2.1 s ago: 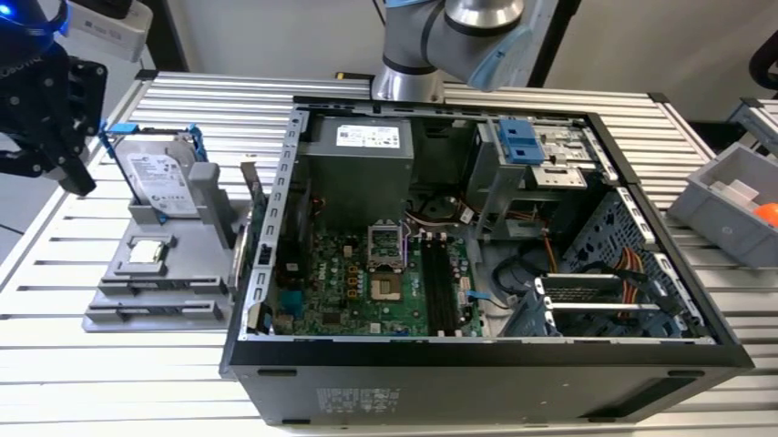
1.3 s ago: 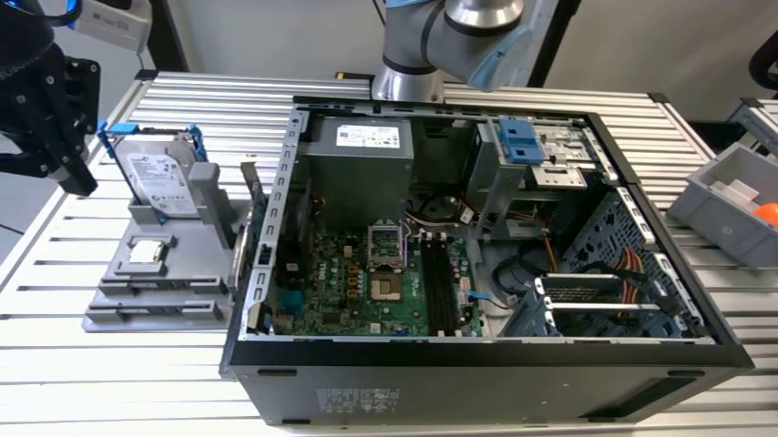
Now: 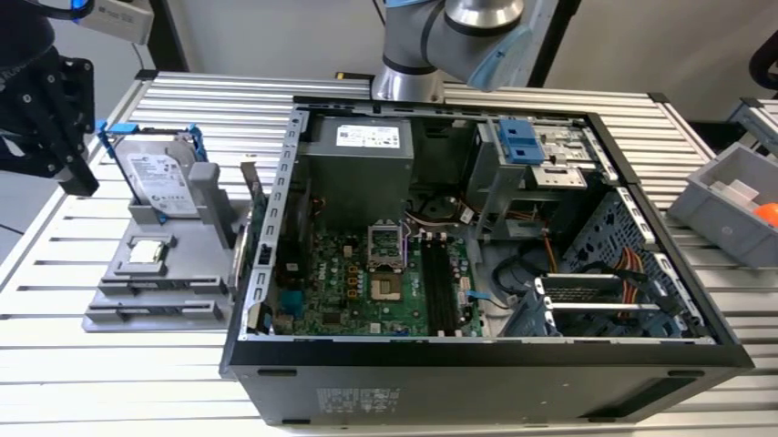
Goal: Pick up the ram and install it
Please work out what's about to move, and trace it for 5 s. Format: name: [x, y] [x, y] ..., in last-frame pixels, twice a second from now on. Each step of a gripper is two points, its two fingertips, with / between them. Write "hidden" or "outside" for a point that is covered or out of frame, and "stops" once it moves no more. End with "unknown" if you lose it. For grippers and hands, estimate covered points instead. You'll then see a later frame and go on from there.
gripper: [83, 187]/[83, 187] [87, 182]/[87, 182] [89, 184]/[89, 184] [89, 184]/[89, 184] [90, 185]/[90, 185] [91, 186]/[91, 186] [91, 186]/[91, 186] [91, 186]/[91, 186] [102, 142]/[64, 214] stops

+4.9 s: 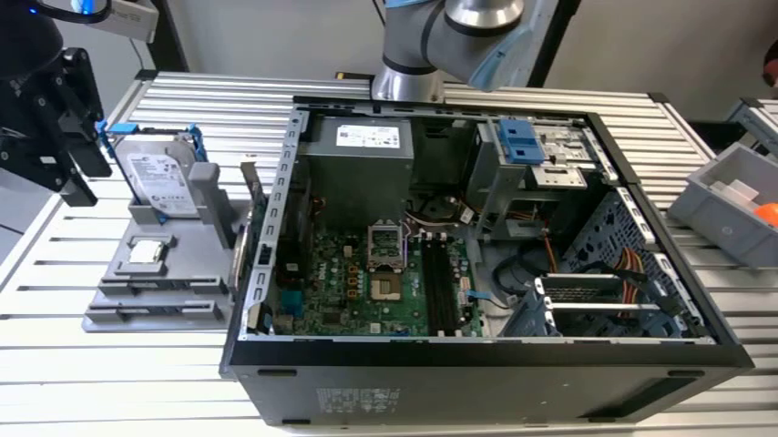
gripper: [102, 142]/[64, 214] [102, 143]/[64, 215] [104, 147]/[67, 218] [106, 149]/[70, 220] [108, 151]/[72, 221] [109, 152]/[73, 223] [109, 152]/[73, 223] [110, 154]/[74, 224] [112, 158]/[77, 228] [113, 162]/[79, 232] [115, 167]/[80, 236]

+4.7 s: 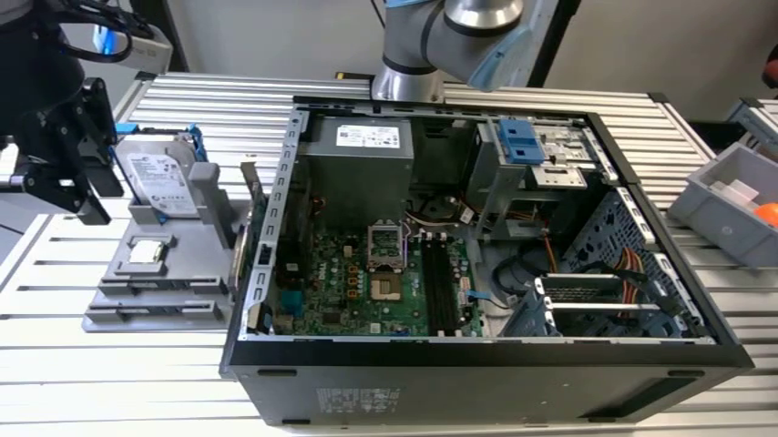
gripper: [114, 164]/[79, 234] [116, 169]/[81, 238] [117, 173]/[83, 242] [119, 178]/[85, 246] [121, 183]/[87, 251] [122, 185]/[88, 253] [122, 186]/[88, 253] [124, 188]/[90, 255] [125, 190]/[92, 258] [126, 192]/[94, 259] [129, 196]/[97, 263]

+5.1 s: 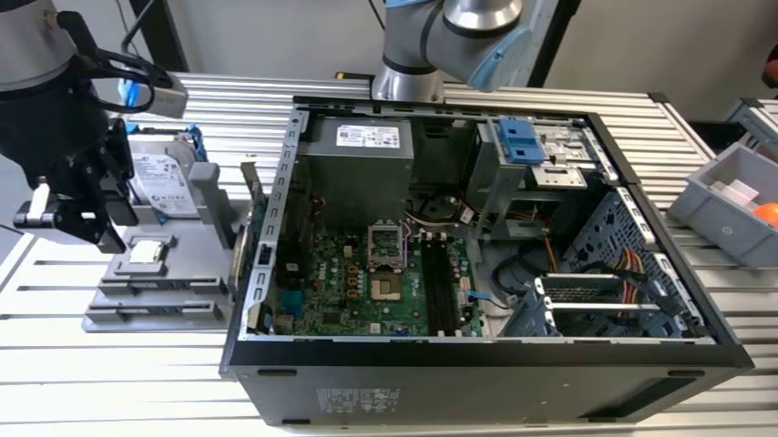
gripper: [130, 197]/[97, 263] [132, 200]/[99, 266] [132, 201]/[100, 267] [133, 202]/[101, 268] [135, 204]/[103, 271] [136, 207]/[105, 273] [138, 209]/[107, 276] [138, 211]/[108, 277] stops

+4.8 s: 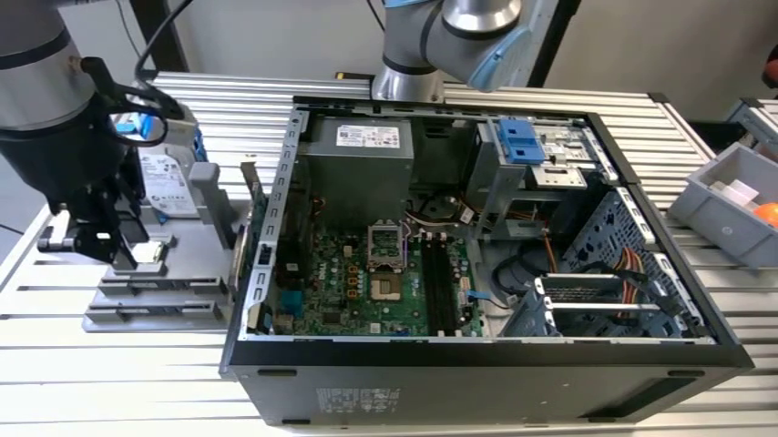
gripper: [140, 215]/[110, 281] [141, 217]/[111, 283] [141, 219]/[112, 285] [142, 221]/[113, 287] [143, 224]/[114, 290] [144, 227]/[115, 293] [144, 230]/[116, 297] [145, 234]/[117, 300] [146, 237]/[118, 304] [147, 241]/[119, 308] [149, 245]/[121, 312]

